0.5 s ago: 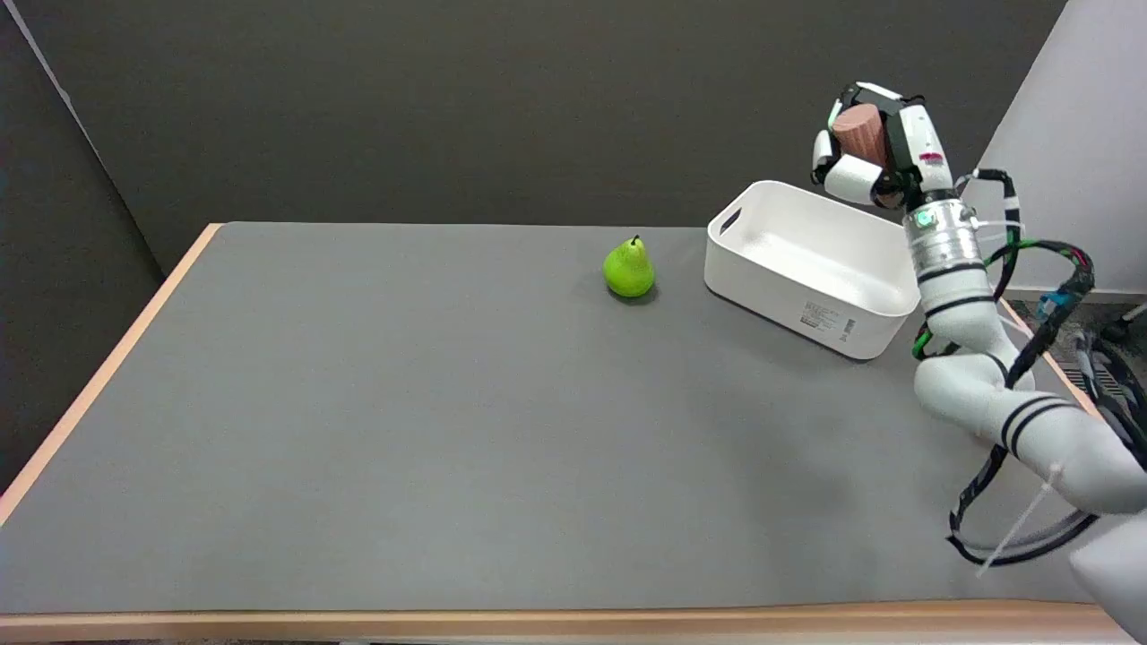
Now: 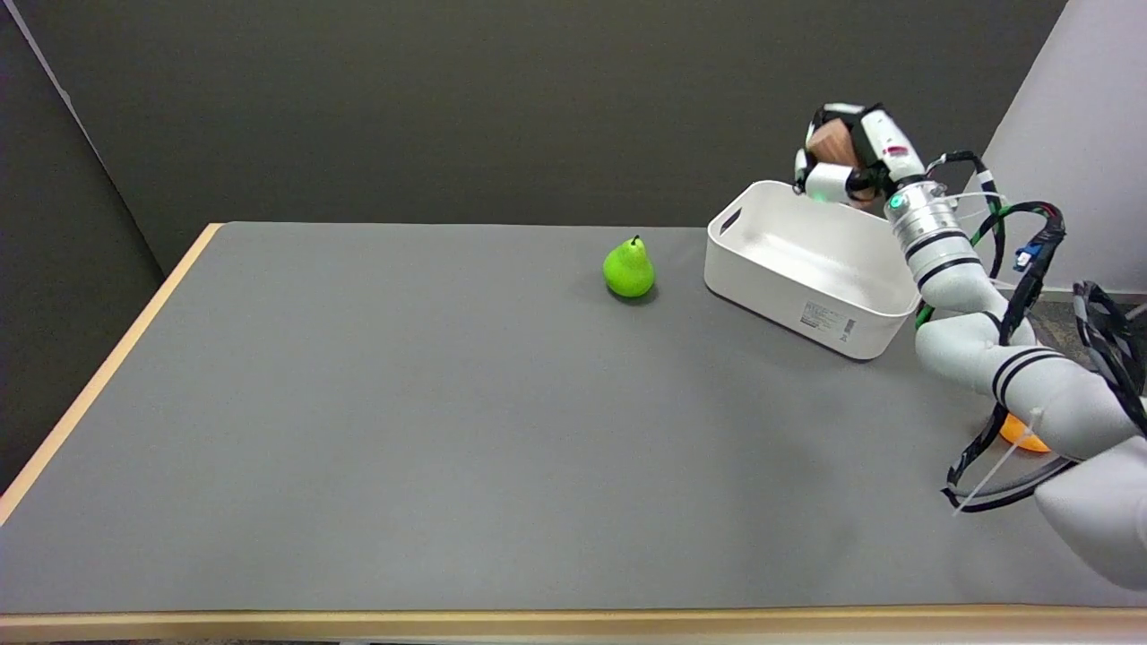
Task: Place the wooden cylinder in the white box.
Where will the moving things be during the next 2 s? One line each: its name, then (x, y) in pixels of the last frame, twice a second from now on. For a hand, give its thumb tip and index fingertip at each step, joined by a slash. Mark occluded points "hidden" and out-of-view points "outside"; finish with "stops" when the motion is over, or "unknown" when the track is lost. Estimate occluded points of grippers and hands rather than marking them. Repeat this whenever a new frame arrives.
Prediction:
wooden cylinder: (842, 161) (848, 233) (836, 244) (815, 262) (792, 279)
robot hand: (803, 150)/(821, 109) (808, 233)/(821, 197) (799, 239)/(813, 207) (788, 234)/(811, 195) (778, 224)/(812, 172)

